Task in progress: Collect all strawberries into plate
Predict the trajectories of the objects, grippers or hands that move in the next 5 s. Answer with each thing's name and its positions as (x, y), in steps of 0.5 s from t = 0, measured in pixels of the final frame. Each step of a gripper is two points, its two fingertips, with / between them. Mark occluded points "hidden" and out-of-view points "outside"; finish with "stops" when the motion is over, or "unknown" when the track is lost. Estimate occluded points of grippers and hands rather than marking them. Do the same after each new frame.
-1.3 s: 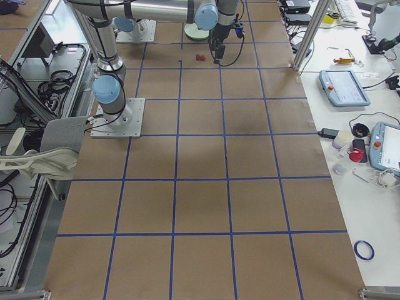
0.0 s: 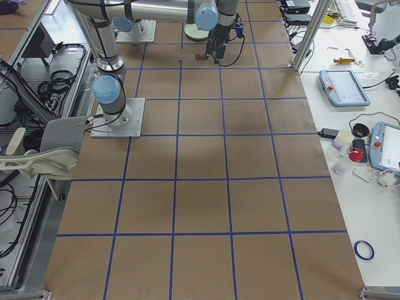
red strawberry: (202, 58) (205, 53) hidden hidden hidden hidden (202, 35) (202, 35) hidden hidden hidden
robot's left gripper: (205, 56)/(205, 58) (207, 53)/(207, 55) (212, 41)/(212, 43) (208, 26)/(208, 28) (206, 22)/(205, 26) (208, 19)/(207, 27) (206, 28)/(206, 37) (203, 40)/(203, 47) (199, 48)/(197, 56) (195, 53)/(193, 59) (197, 55)/(195, 59)

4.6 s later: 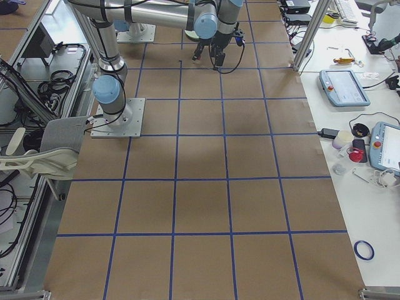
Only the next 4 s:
red strawberry: (198, 56) (200, 53) (203, 50) (204, 49) hidden hidden hidden hidden hidden
robot's left gripper: (195, 53)/(193, 59) (197, 56)/(196, 59) (200, 53)/(199, 56) (203, 37)/(201, 40) (203, 25)/(202, 27) (206, 20)/(202, 25) (213, 11)/(207, 18) (215, 4)/(213, 13) outside/(213, 5)

